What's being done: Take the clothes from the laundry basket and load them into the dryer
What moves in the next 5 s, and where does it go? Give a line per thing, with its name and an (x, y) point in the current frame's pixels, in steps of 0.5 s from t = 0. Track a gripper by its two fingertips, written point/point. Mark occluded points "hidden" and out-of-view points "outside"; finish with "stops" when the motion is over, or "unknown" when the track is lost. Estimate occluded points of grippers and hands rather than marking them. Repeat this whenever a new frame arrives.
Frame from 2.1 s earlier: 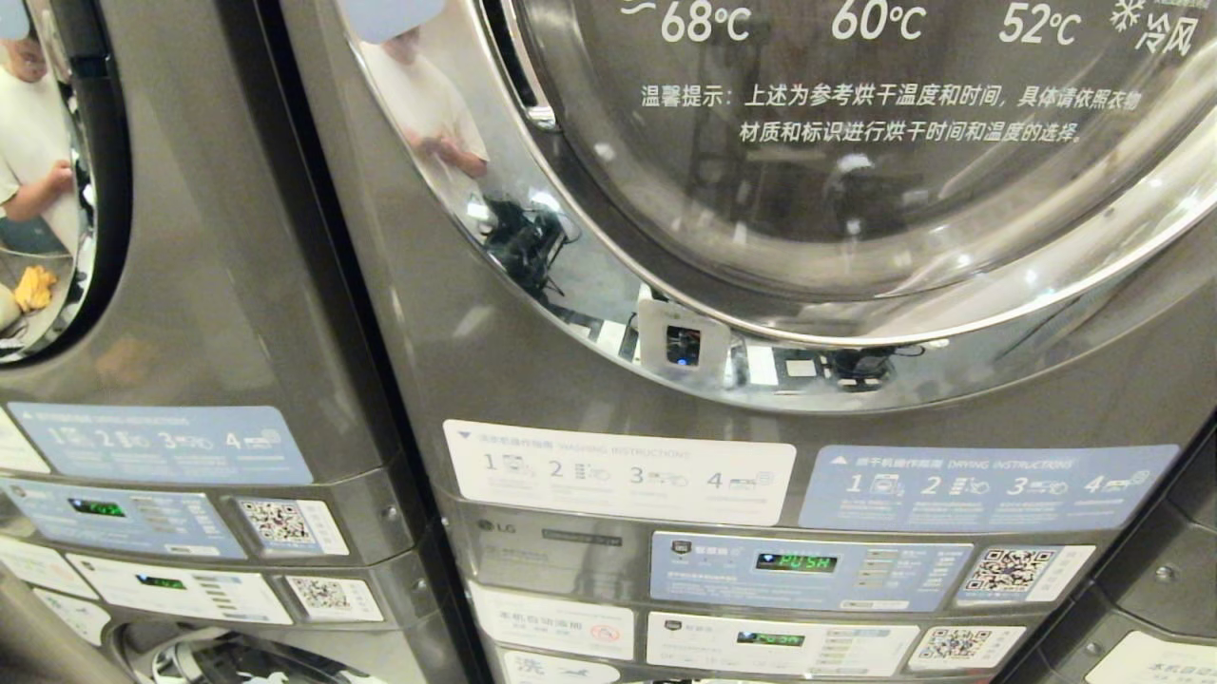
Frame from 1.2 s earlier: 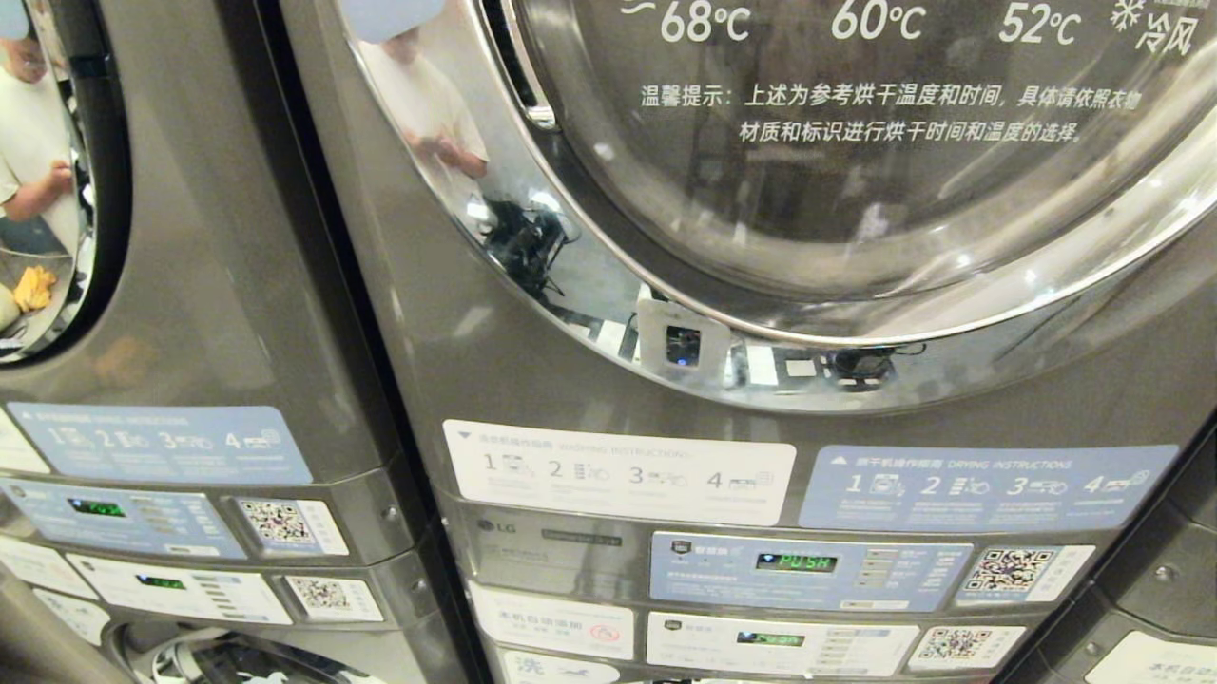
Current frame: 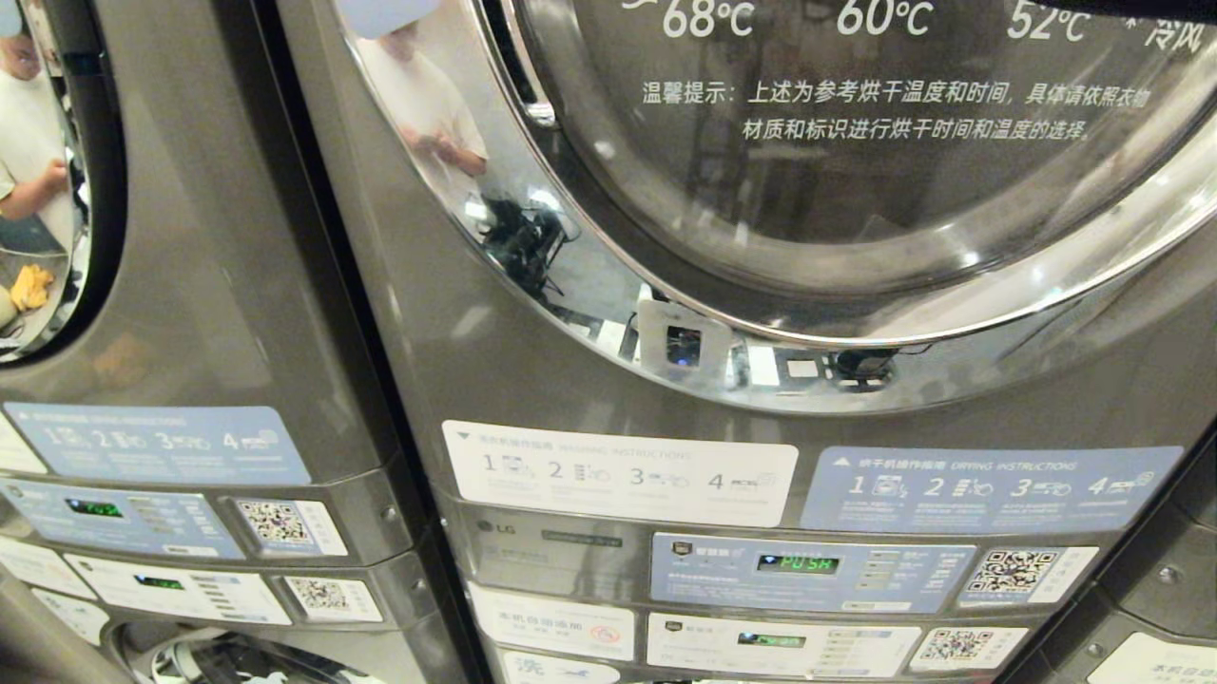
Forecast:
round chrome-rimmed dryer door: (806, 160) (806, 160) (806, 160) (806, 160) (806, 160) (799, 168) (775, 182) (761, 190) (761, 190) (758, 191) (727, 200)
right gripper: outside outside (243, 0)/(304, 0) (228, 3)/(294, 0) (201, 9)/(278, 0) (92, 1)/(258, 0) (34, 127)/(307, 42) (83, 93)/(420, 46) (97, 29)/(444, 31) (83, 111)/(430, 49) (47, 283)/(457, 69)

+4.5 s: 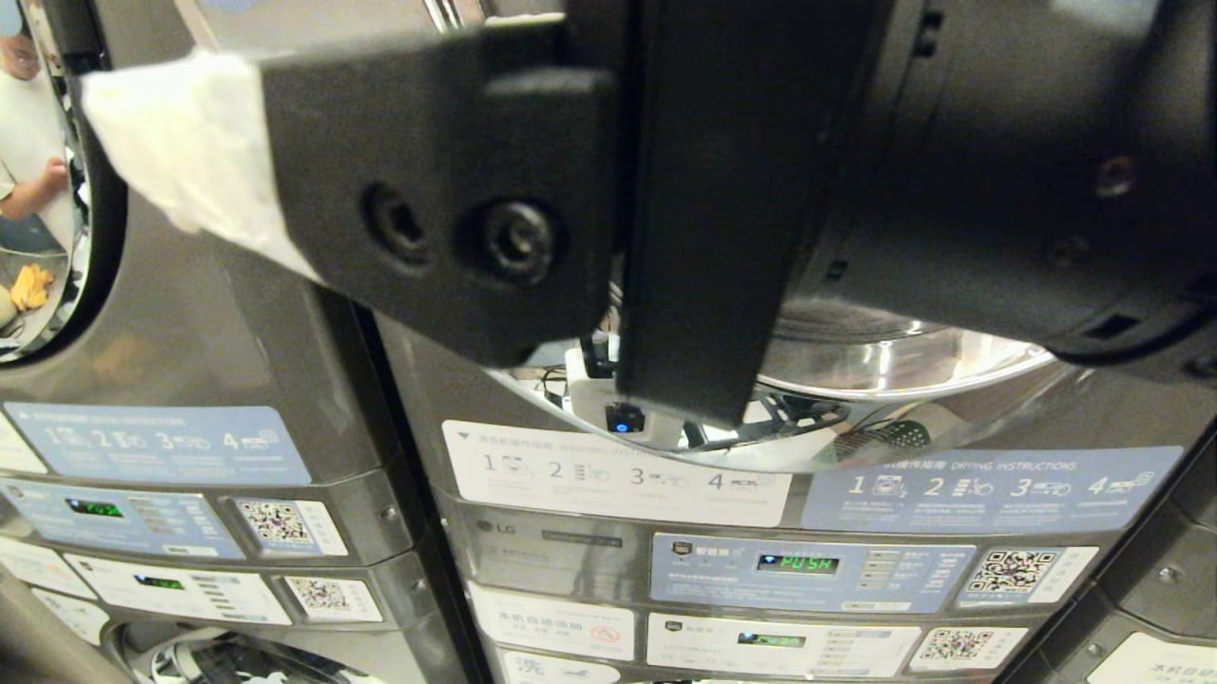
round chrome-rimmed dryer door: (761, 190) (729, 200) (697, 209) (685, 215) (751, 191) (797, 163) stops
right gripper: (86, 99)/(428, 47) (50, 271)/(456, 67) (14, 444)/(483, 87) (450, 410)/(685, 144) (885, 355)/(970, 242) (1083, 532)/(1182, 465) outside outside outside outside outside

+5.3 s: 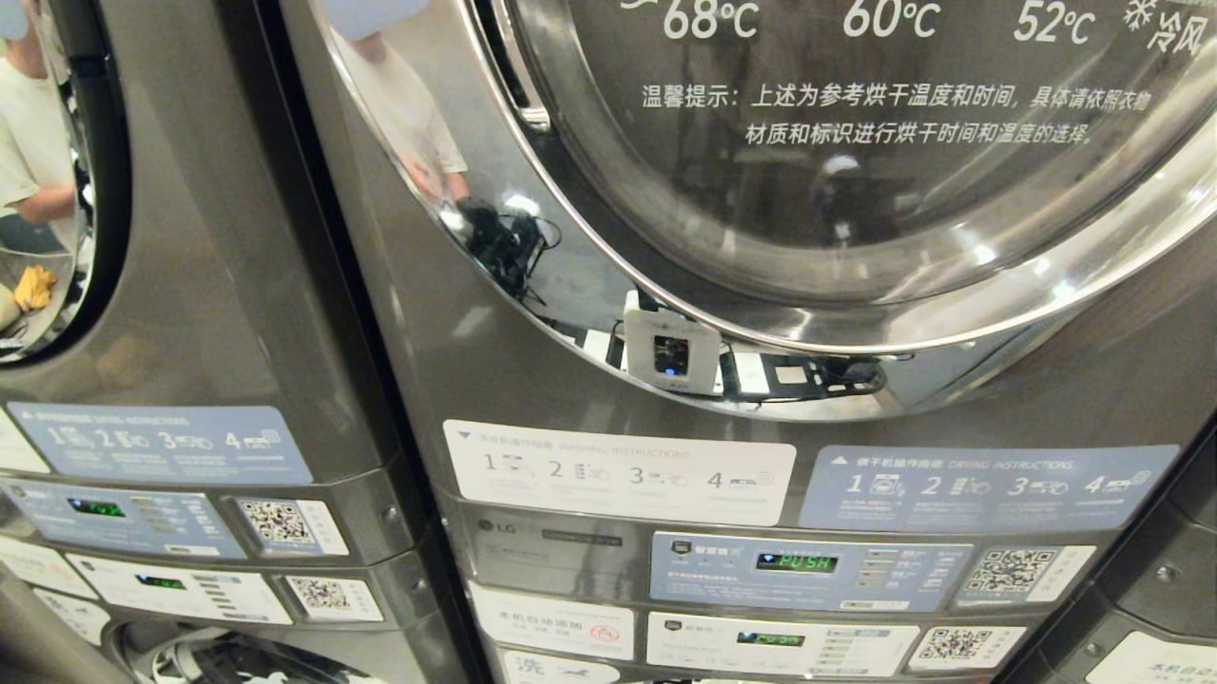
round chrome-rimmed dryer door: (802, 165) (802, 165) (792, 150) (692, 140) (559, 143) (522, 144) (533, 138) stops

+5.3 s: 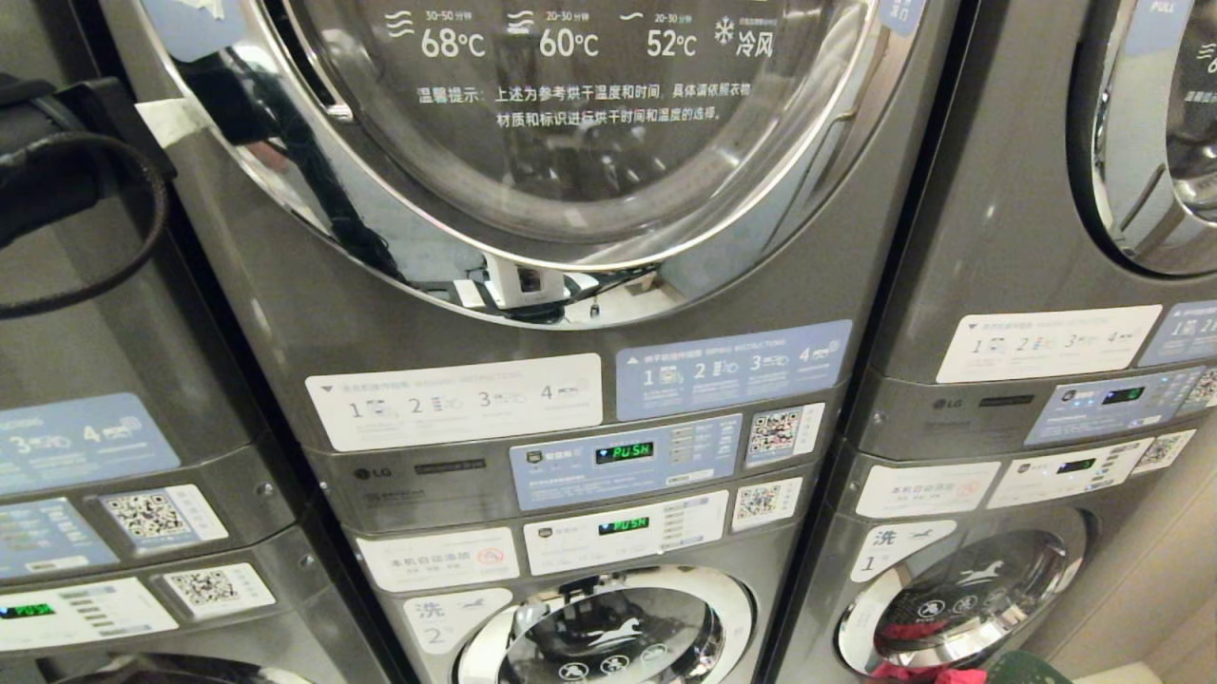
round chrome-rimmed dryer door: (540, 133) (530, 135) (487, 153) (455, 192) (469, 218) (479, 245) (480, 260) (481, 260) (497, 249) (565, 218) (656, 199)
left gripper: (217, 114)/(213, 105) (194, 101)/(190, 91) (160, 122)/(154, 110) outside outside outside outside outside outside outside outside

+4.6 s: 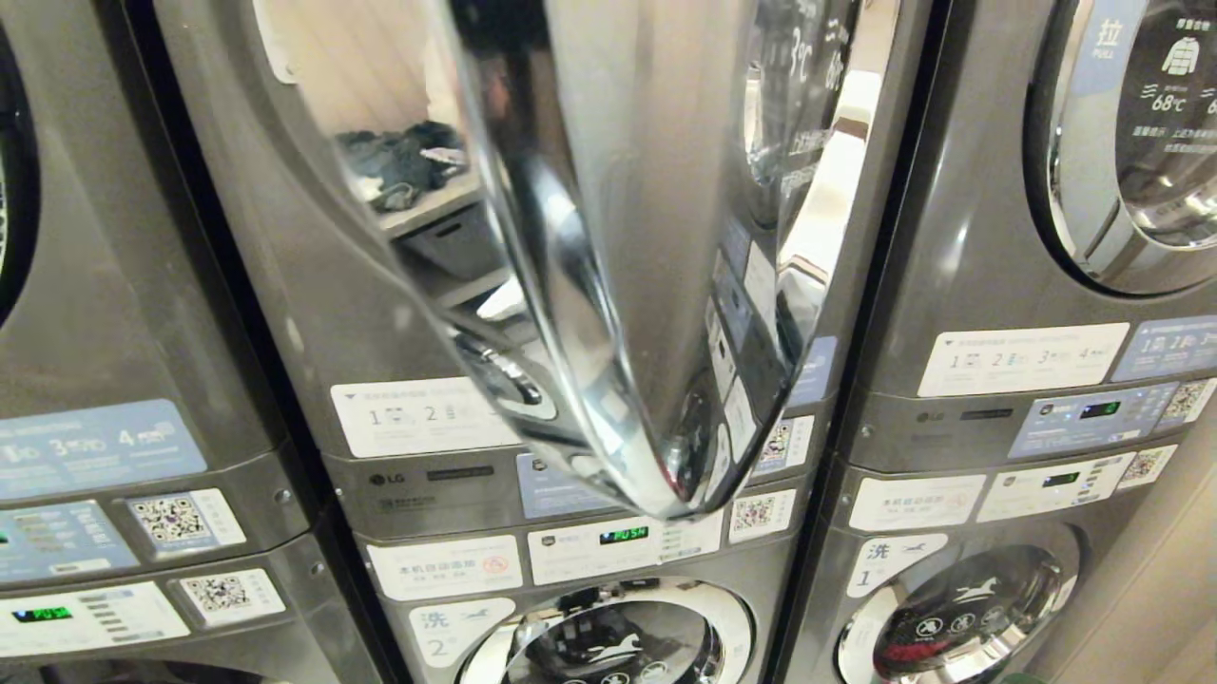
round chrome-rimmed dryer door: (601, 209) (666, 198) (667, 198) (667, 198) (667, 198) (667, 198) (667, 198) (871, 211) (1021, 218) (1043, 218) (1038, 211)
left gripper: outside outside outside outside outside outside (557, 308)/(553, 293) (757, 338)/(753, 317) (1079, 361)/(1078, 338) (1059, 382)/(1053, 362) (673, 378)/(669, 364)

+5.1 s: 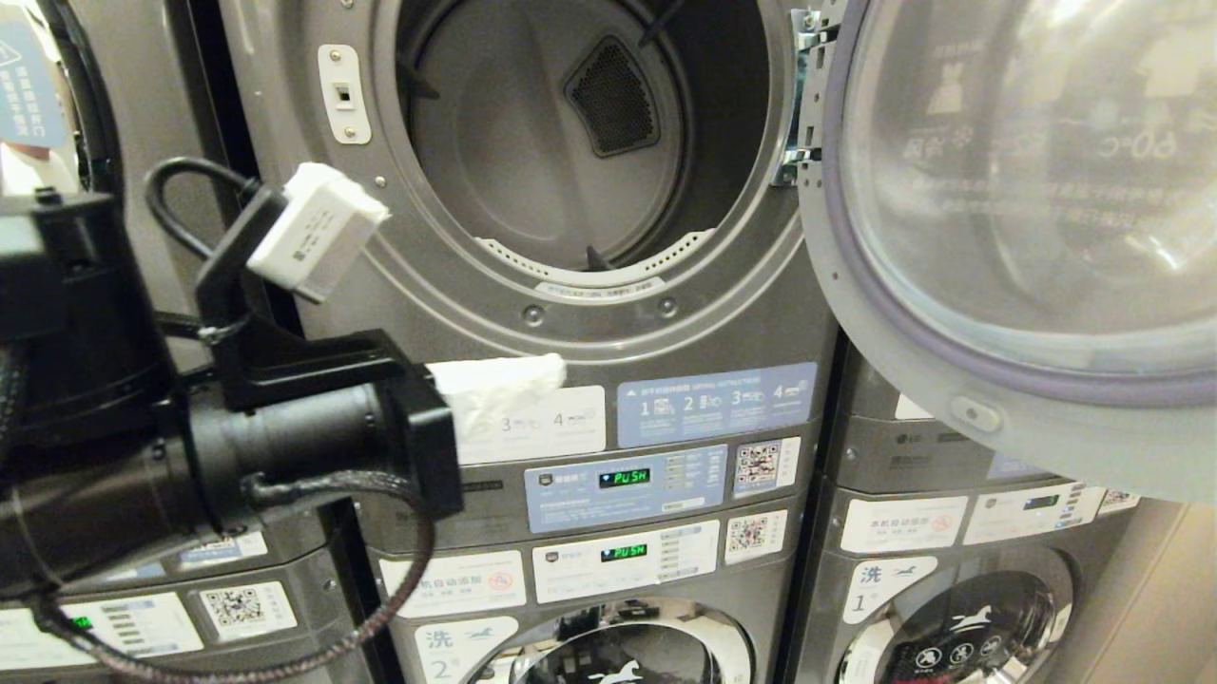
left gripper: (563, 374)/(559, 363) (332, 478)/(328, 467) (238, 585)/(232, 574) outside outside outside outside outside outside outside outside

